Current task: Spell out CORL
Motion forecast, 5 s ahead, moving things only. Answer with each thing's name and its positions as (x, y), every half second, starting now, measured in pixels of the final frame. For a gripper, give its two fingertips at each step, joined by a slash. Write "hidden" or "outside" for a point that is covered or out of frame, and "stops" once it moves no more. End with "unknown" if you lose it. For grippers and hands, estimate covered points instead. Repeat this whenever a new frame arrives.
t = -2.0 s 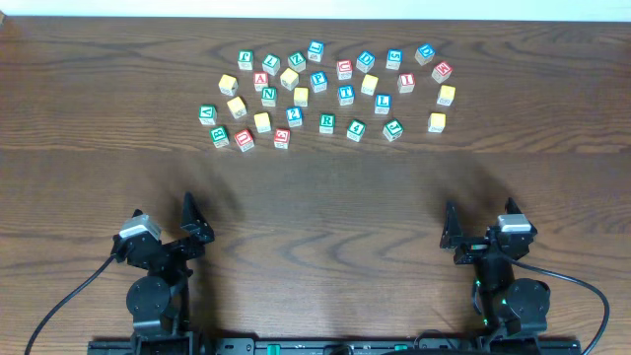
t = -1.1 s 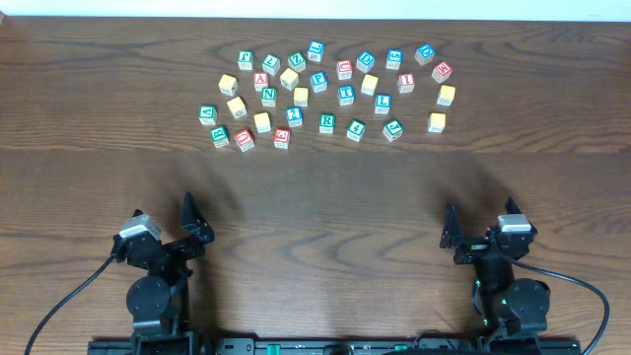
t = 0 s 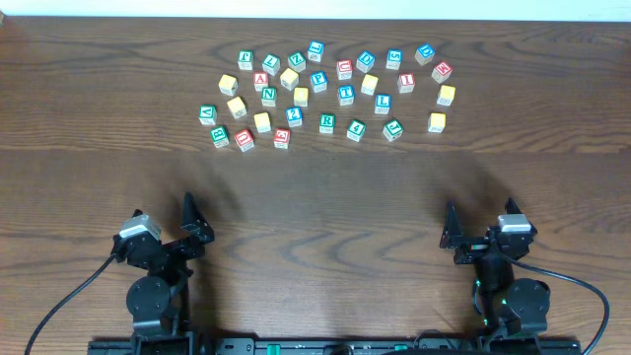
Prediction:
robot's left gripper: (142, 211)/(188, 195) (142, 211)/(188, 195) (142, 211)/(188, 195) (142, 211)/(188, 195) (141, 211)/(188, 196) (139, 182)/(190, 169) (137, 117)/(194, 110) (140, 90)/(196, 83) (140, 85)/(196, 80) (140, 86)/(196, 81) (136, 67)/(192, 61)
robot's right gripper: (450, 202)/(504, 199) (450, 202)/(504, 199) (450, 202)/(504, 199) (450, 202)/(504, 199) (449, 200)/(504, 196) (446, 198)/(502, 188) (443, 142)/(500, 128) (424, 100)/(474, 87) (412, 85)/(459, 71) (407, 92)/(452, 81) (406, 66)/(449, 66)

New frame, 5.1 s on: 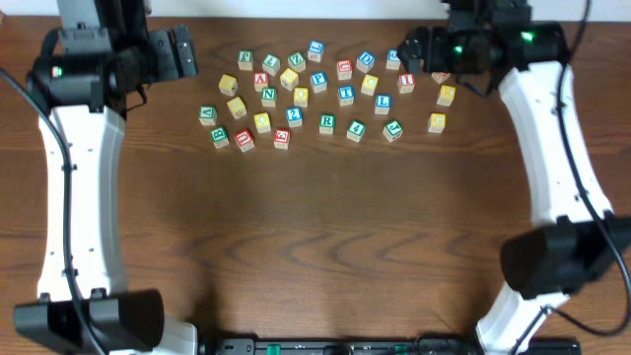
robot's left gripper: (134, 53)/(190, 46) (161, 62)/(210, 54) (206, 81)/(247, 70) (207, 82)/(247, 71) (207, 82)/(247, 71) (203, 82)/(243, 71) (203, 82)/(243, 71) (203, 83)/(243, 72) (201, 83)/(241, 72) (227, 68)/(267, 60) (240, 76)/(279, 70)
robot's right gripper: (397, 50)/(439, 51) (345, 68)/(381, 73) (358, 75)/(394, 82) (362, 74)/(398, 81) (361, 74)/(398, 81) (361, 73)/(397, 81) (347, 77)/(384, 86) (358, 75)/(394, 85) (360, 75)/(396, 85) (372, 74)/(407, 85) (379, 74)/(415, 85)

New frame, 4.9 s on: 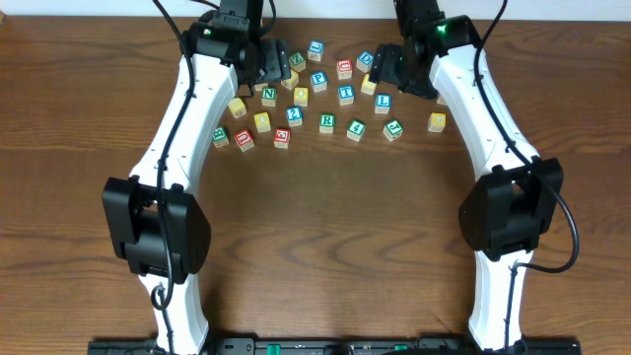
yellow letter C block: (369, 85) (369, 85) (369, 85) (369, 85) (369, 85) (369, 85) (370, 86) (371, 86) (372, 87) (374, 88) (379, 95)
robot's left gripper: (241, 70)/(281, 64) (240, 80)/(278, 74) (227, 82)/(266, 76) (211, 72)/(249, 63) (208, 71)/(244, 62) (168, 99)/(204, 87) stops
robot's right gripper: (377, 75)/(414, 86) (397, 70)/(435, 81) (408, 73)/(448, 82) (390, 66)/(428, 74) (373, 42)/(406, 49) (356, 62)/(387, 68) (359, 71)/(383, 77) (365, 75)/(379, 79) (368, 79)/(379, 80) (370, 80)/(378, 80) (373, 90)/(382, 90)

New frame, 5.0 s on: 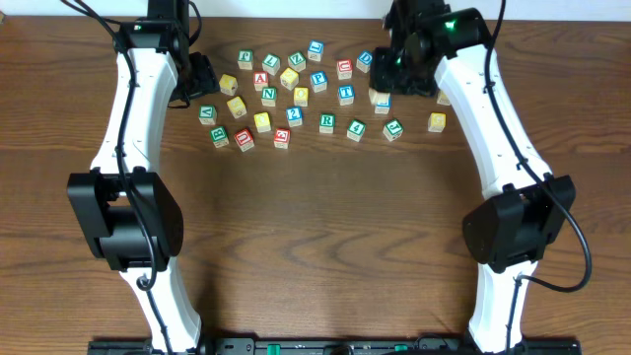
yellow letter C block: (379, 95) (339, 153) (307, 200) (310, 202) (314, 205) stops
robot's left gripper: (168, 99)/(204, 87) (160, 97)/(196, 85) (117, 110)/(152, 93) stops
robot's right gripper: (373, 90)/(382, 90) (326, 163)/(334, 161) (301, 196)/(309, 194) (303, 196)/(312, 193) (303, 190)/(317, 188) (298, 191)/(319, 184) (291, 213)/(311, 191) (295, 217)/(313, 195) (301, 208)/(309, 199) (297, 197)/(308, 191) (304, 225)/(317, 203)

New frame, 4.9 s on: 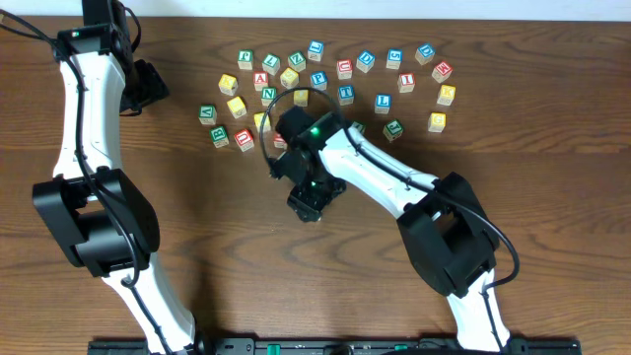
yellow letter C block: (314, 210) hidden (320, 201) (321, 198) stops
robot's right gripper: (304, 220)/(319, 199) (308, 222)/(317, 207) (316, 202)/(325, 195) (315, 196)/(326, 191) (316, 188)/(330, 188) (319, 189)/(333, 191) (320, 189)/(331, 191) (317, 180)/(336, 183) (317, 185)/(331, 185) (316, 187)/(326, 187) (310, 129)/(337, 129)

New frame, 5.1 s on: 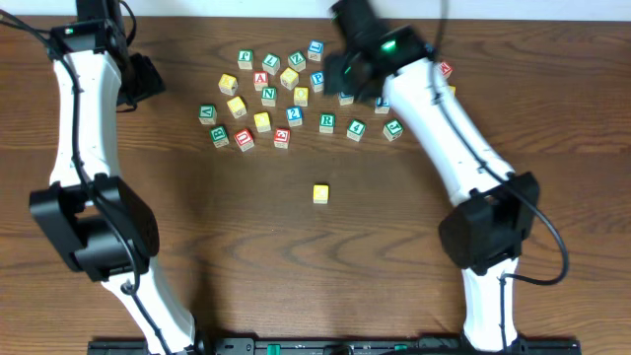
yellow letter O block: (301, 97) (301, 97) hidden hidden hidden hidden hidden (355, 134) (352, 185) (347, 194) (346, 197)
robot's left gripper: (114, 109)/(151, 92) (76, 78)/(121, 59) stops
robot's right gripper: (323, 89)/(352, 91) (322, 25)/(351, 26) (291, 78)/(314, 76) (287, 92)/(308, 90) (289, 92)/(307, 91) (293, 93)/(303, 92) (303, 86)/(313, 85) (353, 135)/(365, 134) (345, 182)/(355, 181) (334, 188)/(351, 187) (335, 193)/(352, 190)

